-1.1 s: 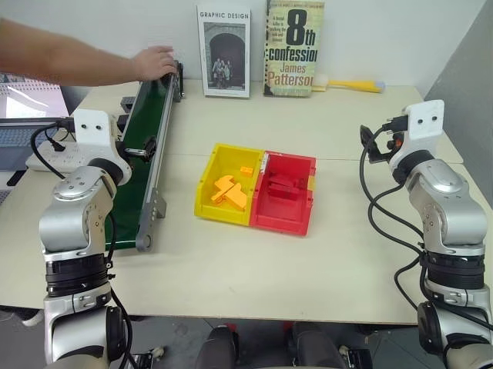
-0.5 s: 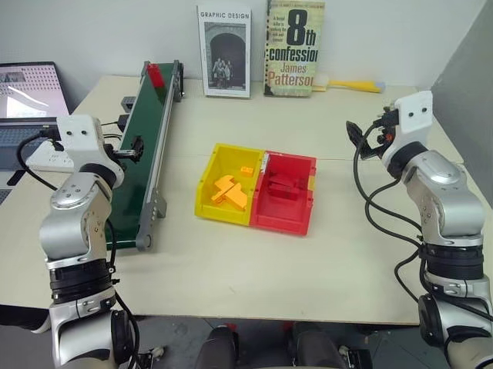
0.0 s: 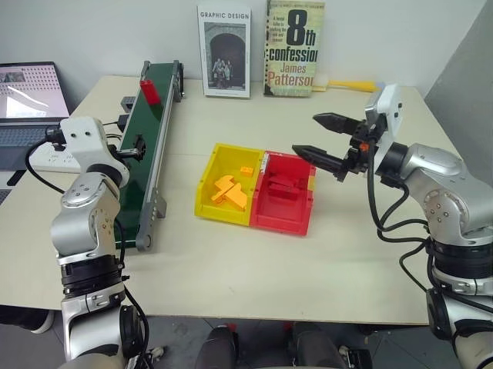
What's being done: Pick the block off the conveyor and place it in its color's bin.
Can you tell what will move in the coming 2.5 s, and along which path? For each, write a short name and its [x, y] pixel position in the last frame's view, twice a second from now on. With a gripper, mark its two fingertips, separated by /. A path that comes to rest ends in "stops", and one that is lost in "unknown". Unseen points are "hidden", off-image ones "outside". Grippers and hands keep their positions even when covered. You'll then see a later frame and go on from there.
red block: [149, 92] [145, 109] [139, 128] [132, 149] [137, 148] [216, 152]
left gripper: [139, 136]/[92, 135] [142, 138]/[95, 136] [145, 143]/[100, 141] [146, 147]/[112, 146] [147, 145]/[128, 143] [230, 156]/[217, 149]
right gripper: [293, 148]/[313, 117] [278, 168]/[292, 133] [277, 175]/[291, 141] [278, 175]/[293, 140] [282, 172]/[298, 137] [299, 192]/[316, 157]

